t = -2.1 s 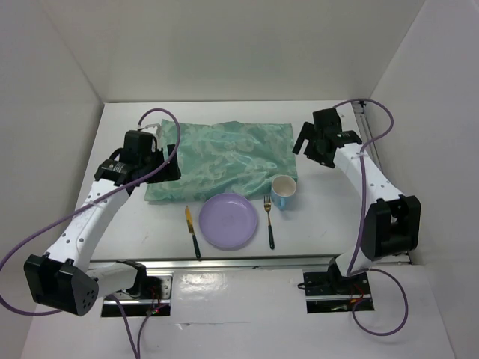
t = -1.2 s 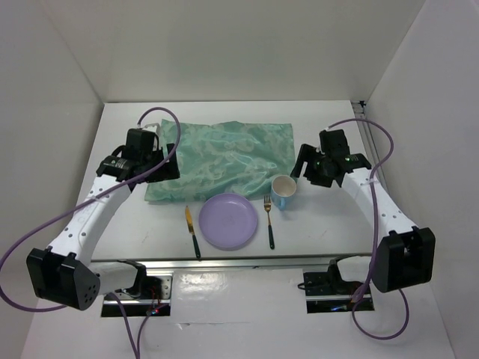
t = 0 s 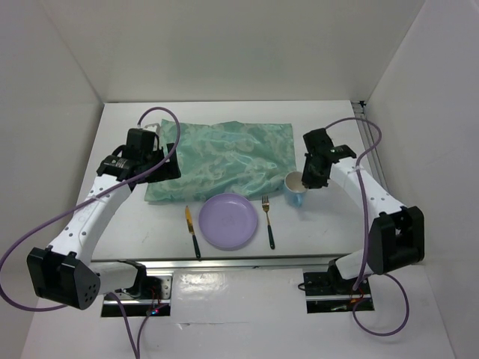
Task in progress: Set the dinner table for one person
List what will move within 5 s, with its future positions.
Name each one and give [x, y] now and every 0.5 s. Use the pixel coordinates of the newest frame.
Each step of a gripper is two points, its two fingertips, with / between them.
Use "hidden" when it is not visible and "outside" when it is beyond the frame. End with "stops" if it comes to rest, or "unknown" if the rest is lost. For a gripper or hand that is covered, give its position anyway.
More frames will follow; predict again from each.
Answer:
green patterned placemat: [225, 161] [225, 162] [225, 162] [225, 162] [225, 162] [225, 162] [225, 162] [225, 161] [221, 147] [221, 135] [219, 132]
light blue mug: [296, 188] [332, 179] [335, 176] [337, 176] [337, 176] [337, 176] [337, 176] [337, 176] hidden [337, 176] [337, 176]
robot's left gripper: [156, 176]/[179, 173] [149, 181]/[172, 176] [150, 188]/[173, 180] [142, 187]/[162, 178] [139, 214]/[157, 198] [147, 208]/[160, 191] [153, 200]/[157, 195] [153, 192]/[153, 192] [146, 155]/[146, 155] [131, 118]/[131, 118] [110, 88]/[110, 88]
robot's right gripper: [307, 186]/[309, 186] [344, 180]/[346, 181] [345, 177]/[350, 180] [336, 150]/[358, 165] [282, 184]/[297, 189] [284, 192]/[300, 208] [286, 192]/[296, 207] [291, 198]/[291, 198] [288, 142]/[288, 142] [308, 104]/[308, 104] [335, 81]/[335, 81]

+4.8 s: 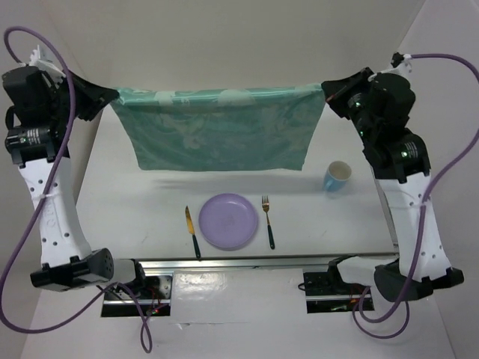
green patterned placemat: [220, 129] [216, 137] [224, 100] [226, 129] [229, 156] [229, 159] stops
robot's left gripper: [115, 91]/[115, 91] [115, 79]/[115, 79] [142, 59]/[142, 59] [158, 137]/[158, 137] [142, 150]/[153, 140] [175, 171]/[175, 171] [174, 181]/[174, 181] [171, 184]/[171, 184] [159, 173]/[166, 169] stops
robot's right gripper: [327, 83]/[327, 83] [320, 72]/[320, 72] [313, 55]/[313, 55] [299, 136]/[299, 136] [284, 141]/[296, 149] [272, 160]/[272, 160] [275, 174]/[275, 174] [276, 175]/[277, 175] [257, 163]/[276, 168] [248, 218]/[265, 220] [252, 223]/[253, 223]

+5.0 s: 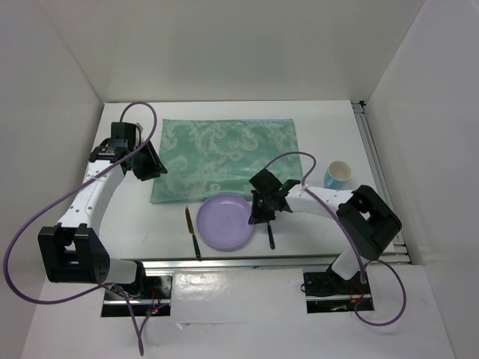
purple plate: [225, 221] [222, 179] [223, 149] [223, 155] stops
gold knife with dark handle: [192, 233] [192, 233] [192, 233] [192, 233] [192, 233] [192, 233] [192, 233] [209, 215] [249, 172] [265, 159] [266, 159]
robot's left gripper: [159, 174]/[166, 170] [158, 174]/[166, 169] [156, 185]/[167, 179] [157, 190]/[168, 183] [170, 203]/[180, 198] [189, 239]/[201, 236] [189, 245]/[199, 241] [191, 242]/[193, 241] [243, 178]/[246, 178] [265, 167]/[267, 167] [264, 168]/[266, 168]
robot's right gripper: [252, 222]/[252, 222] [251, 178]/[252, 178] [245, 155]/[246, 155] [238, 156]/[252, 161] [248, 151]/[270, 157] [262, 174]/[286, 180] [263, 173]/[287, 179] [265, 174]/[290, 180] [282, 164]/[308, 172] [307, 166]/[332, 180] [306, 171]/[332, 185]

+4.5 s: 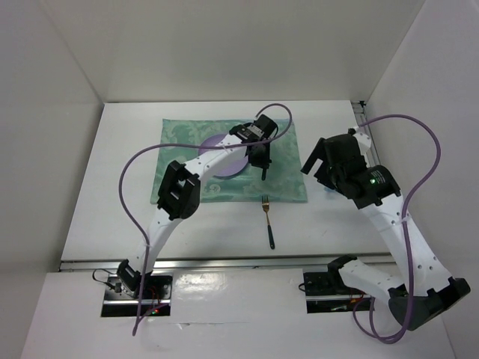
gold fork with dark handle: [269, 222] [269, 222] [269, 222] [269, 222] [267, 223] [268, 220] [236, 191] [190, 158] [185, 157] stops
robot's left gripper: [264, 167]/[267, 167] [264, 168]/[266, 168] [261, 167]/[272, 167] [267, 211]/[283, 212] [256, 233]/[273, 232] [270, 235]/[274, 235] [252, 225]/[256, 225] [184, 159]/[188, 158] [181, 163]/[185, 163] [178, 167]/[191, 167] [177, 148]/[198, 147]
robot's right gripper: [307, 166]/[332, 180] [306, 171]/[331, 185] [306, 173]/[332, 187] [309, 173]/[335, 187] [307, 175]/[332, 189] [306, 176]/[331, 189] [307, 175]/[333, 188] [297, 170]/[323, 181] [294, 169]/[319, 180] [303, 172]/[327, 184] [335, 151]/[356, 166]

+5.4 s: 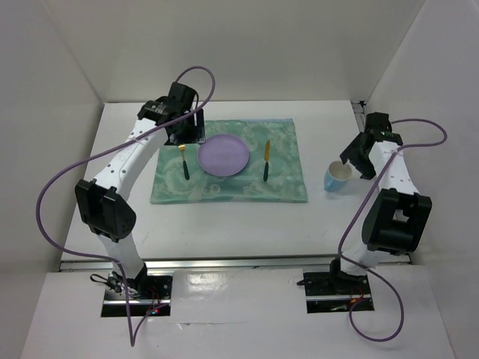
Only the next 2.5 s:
light blue mug: [337, 176] [336, 174] [330, 161] [304, 136] [281, 122] [281, 124]
robot's left gripper: [179, 143]/[201, 142] [185, 149]/[206, 148] [185, 149]/[205, 148] [183, 151]/[203, 148] [181, 158]/[202, 155] [181, 159]/[202, 157]
robot's right gripper: [345, 163]/[362, 177] [345, 176]/[350, 180] [344, 165]/[344, 165] [297, 107]/[298, 108] [291, 123]/[292, 123] [283, 121]/[296, 125]

